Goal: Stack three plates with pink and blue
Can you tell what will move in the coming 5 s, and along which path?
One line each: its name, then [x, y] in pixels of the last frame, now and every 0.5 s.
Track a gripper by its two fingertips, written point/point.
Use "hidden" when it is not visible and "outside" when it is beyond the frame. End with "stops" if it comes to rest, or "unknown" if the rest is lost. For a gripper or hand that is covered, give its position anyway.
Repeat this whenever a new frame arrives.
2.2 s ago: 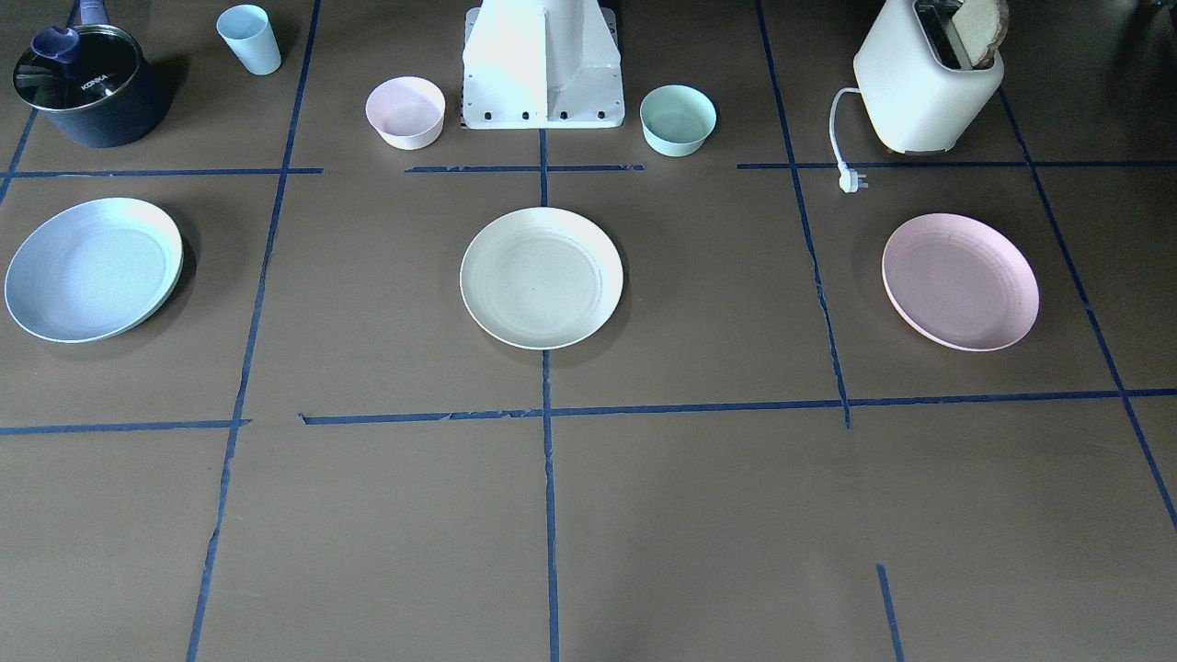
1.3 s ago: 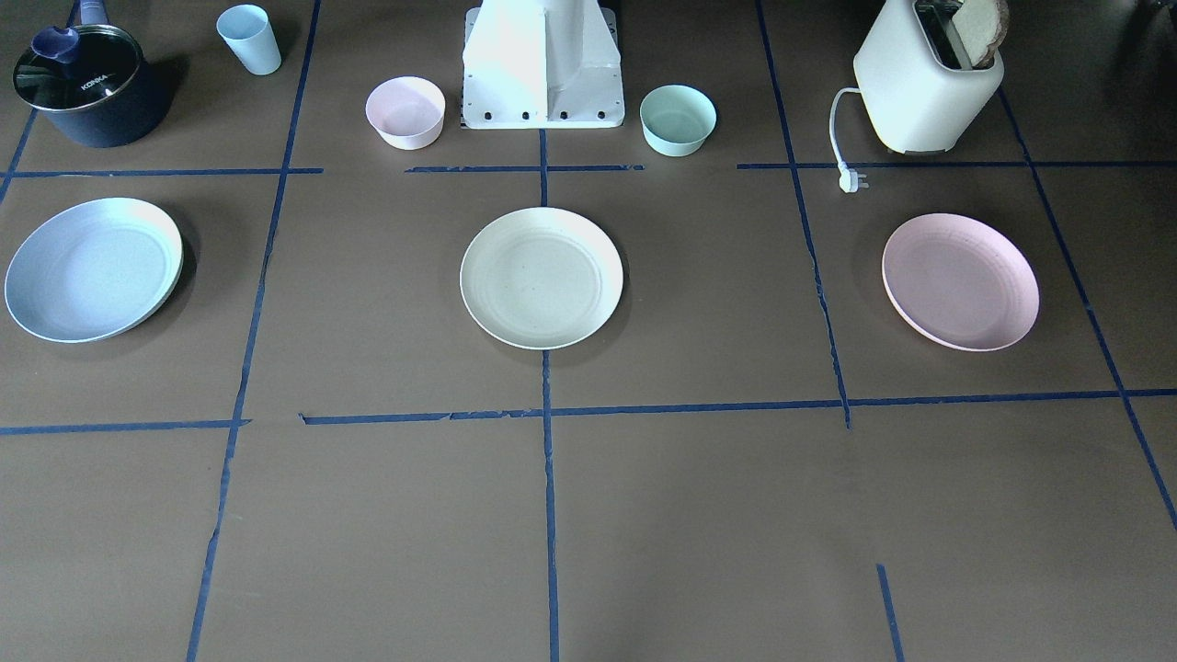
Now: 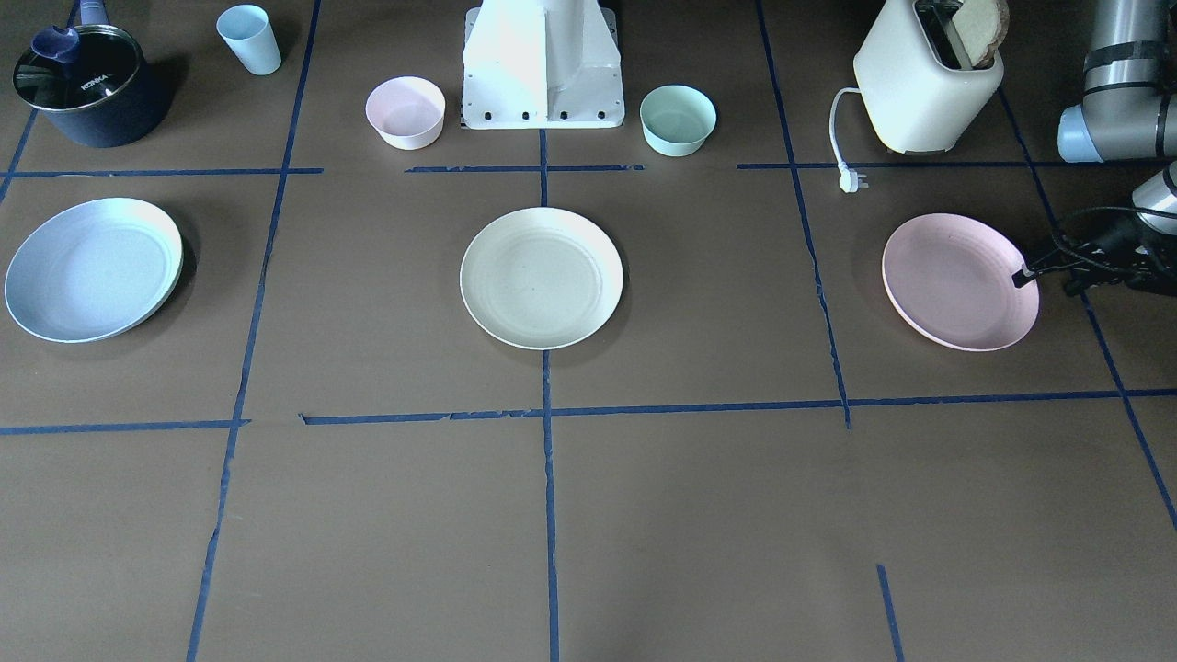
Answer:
pink plate: [960, 281] [957, 279] [897, 283] [799, 293] [702, 301] [628, 289] [554, 278] [540, 273] stops
robot's left gripper: [1062, 295]/[1014, 286] [1026, 290]/[1013, 288] [993, 274]/[990, 273] [944, 294]/[942, 294] [766, 300]/[764, 299] [639, 288]/[636, 287] [617, 276]/[614, 276] [627, 274]/[605, 271] [760, 295]/[703, 281] [1059, 287]/[991, 268] outside/[1175, 194]

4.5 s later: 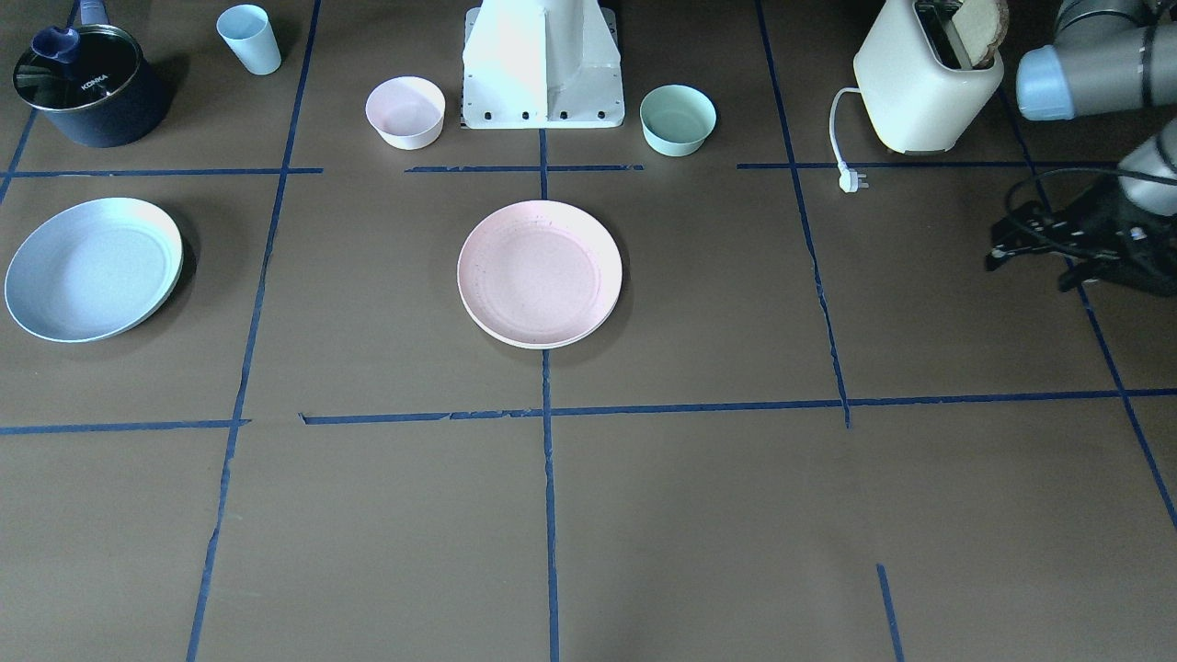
light blue plate: [94, 269] [94, 269] [94, 269] [94, 269] [94, 269] [97, 269] [101, 270] [138, 267] [292, 278] [429, 276] [537, 272]
robot's left gripper: [1047, 290]/[980, 270] outside/[1172, 197] outside stops
robot's right gripper: outside outside outside outside [14, 273]/outside [19, 276]/outside [9, 278]/[5, 279] [46, 269]/[43, 269] [193, 274]/[190, 274] [385, 277]/[382, 277] [460, 258]/[457, 258]

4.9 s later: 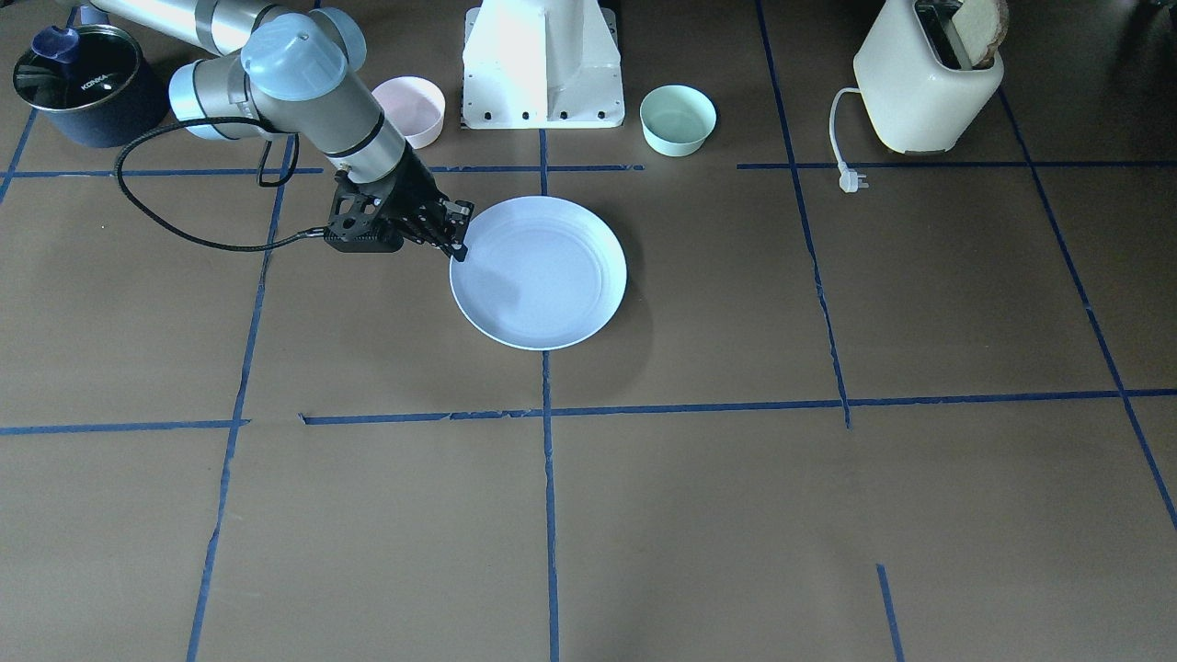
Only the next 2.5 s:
robot's right gripper: [456, 260]/[452, 260] [463, 259]/[432, 259] [370, 297]/[301, 299] [69, 326]/outside outside outside

